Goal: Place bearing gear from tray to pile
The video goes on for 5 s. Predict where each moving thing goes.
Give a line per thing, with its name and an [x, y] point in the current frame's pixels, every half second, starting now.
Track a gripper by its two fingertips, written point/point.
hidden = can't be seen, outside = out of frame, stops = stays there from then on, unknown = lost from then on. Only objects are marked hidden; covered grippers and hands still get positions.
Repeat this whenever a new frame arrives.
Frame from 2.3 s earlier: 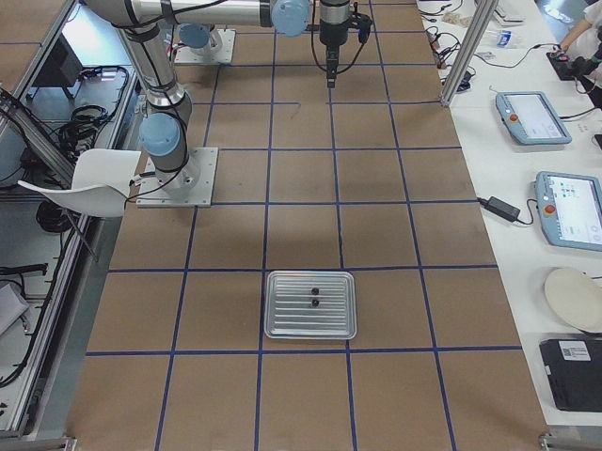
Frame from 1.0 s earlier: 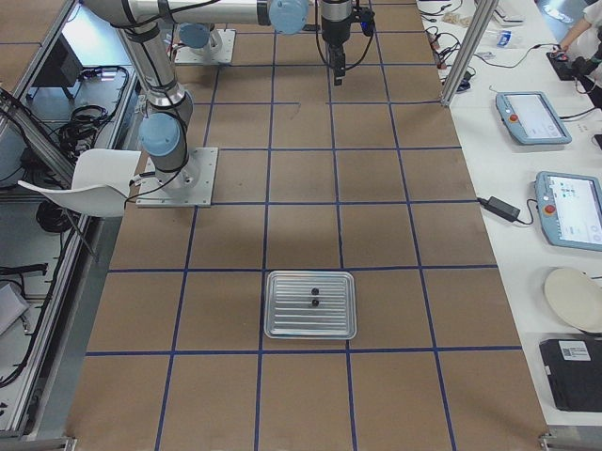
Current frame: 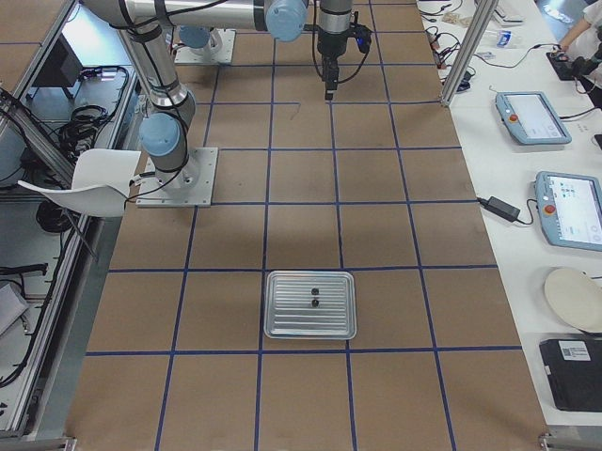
robot's right gripper: [326, 90]/[328, 108] [325, 148]/[331, 172] [322, 228]/[336, 254] [311, 276]/[332, 298] [311, 284]/[332, 304] [307, 290]/[324, 305] [307, 294]/[320, 305] stops

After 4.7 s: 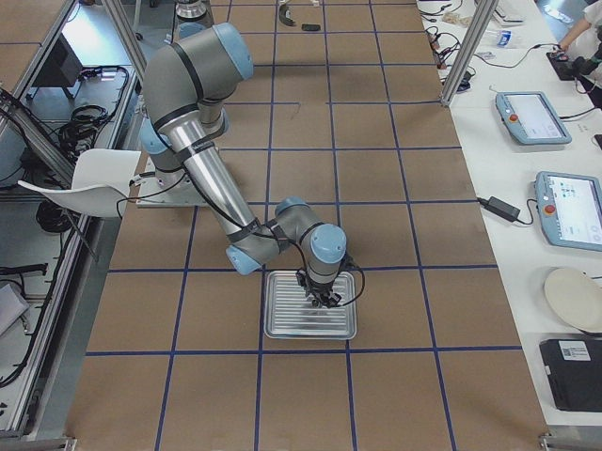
small black bearing gear: [315, 303] [315, 303] [315, 303] [315, 303] hidden hidden hidden [316, 97] [311, 95] [305, 93] hidden
robot's left gripper: outside outside outside outside/[314, 1] outside/[314, 1] outside outside outside outside/[319, 1] outside/[320, 3] [320, 14]/[320, 26]
robot's right gripper: [309, 295]/[322, 305] [310, 296]/[320, 305] [310, 297]/[321, 306] [312, 300]/[317, 305] [311, 292]/[316, 297] [327, 215]/[332, 220] [333, 131]/[335, 135] [316, 90]/[317, 94] [305, 85]/[306, 89] [314, 82]/[317, 93] [333, 97]/[336, 115]

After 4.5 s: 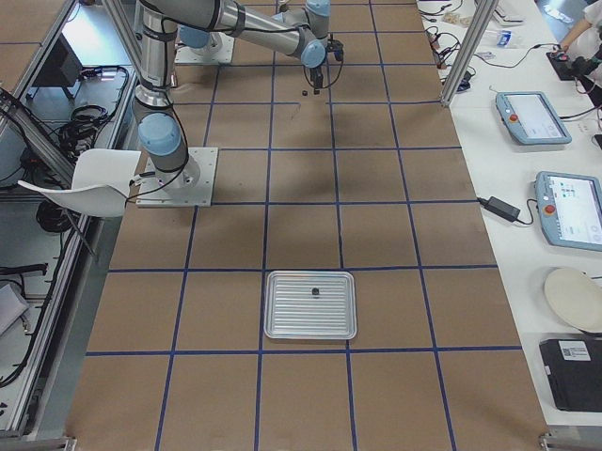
small black bearing gear: [305, 93] hidden hidden hidden [305, 93] [305, 93] [305, 93] [314, 65] [323, 36] hidden hidden
robot's left gripper: outside/[321, 4] [320, 15]/[320, 27] [312, 49]/[312, 63] [310, 72]/[310, 86] [309, 82]/[309, 93] [306, 85]/[306, 94] [306, 88]/[306, 93] [311, 81]/[311, 84] [325, 39]/[325, 43] [328, 4]/[327, 7] outside
robot's right gripper: [314, 82]/[318, 94] [334, 98]/[337, 116] [342, 151]/[341, 173] [336, 216]/[333, 242] [326, 260]/[327, 287] [315, 276]/[317, 301] [314, 282]/[315, 298] [315, 285]/[315, 296] [315, 286]/[315, 293] [321, 242]/[321, 249] [326, 169]/[326, 174]

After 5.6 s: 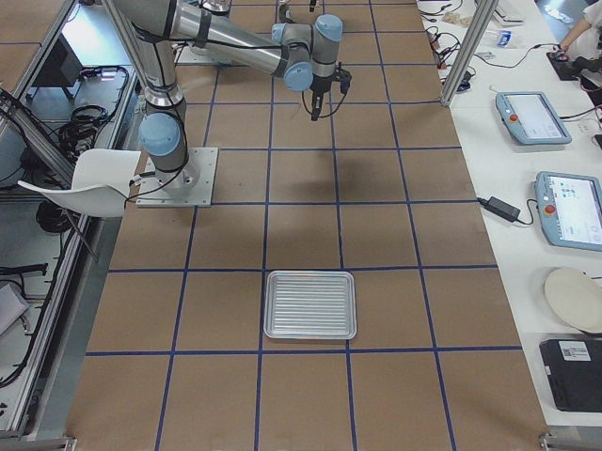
small black bearing gear: [313, 118] [309, 107] [306, 96] [304, 91] [304, 91] [304, 91] [304, 91] [304, 91] [304, 91] [305, 89] [306, 86]
robot's left gripper: [311, 9]/[311, 12] [308, 11]/[307, 15] [311, 3]/[310, 13] outside/[324, 5] [336, 8]/[335, 20] [328, 42]/[328, 54] [318, 65]/[317, 78] [312, 78]/[310, 90] [307, 82]/[305, 92] [306, 84]/[304, 92] [308, 83]/[307, 87]
robot's right gripper: [313, 108]/[313, 112] [304, 87]/[305, 91] [308, 81]/[311, 90] [331, 81]/[336, 97] [335, 75]/[339, 93] [333, 59]/[338, 77] [320, 60]/[325, 79] [323, 58]/[327, 76] [325, 56]/[328, 74] [326, 52]/[329, 71] [331, 52]/[334, 71]

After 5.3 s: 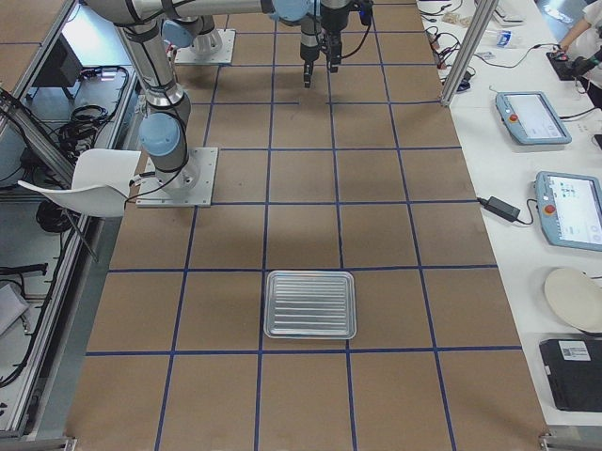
robot's left gripper: [318, 64]/[318, 67] [332, 16]/[332, 19] outside outside [312, 3]/[312, 5] [310, 8]/[310, 10] [309, 9]/[309, 12] [309, 10]/[308, 12] [308, 11]/[308, 13] [308, 11]/[308, 13] [311, 2]/[310, 10]

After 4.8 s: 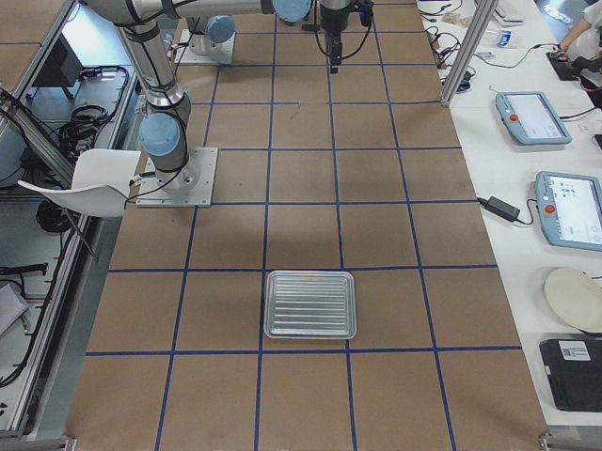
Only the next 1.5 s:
robot's left gripper: [309, 7]/[308, 13] outside/[316, 4] outside outside

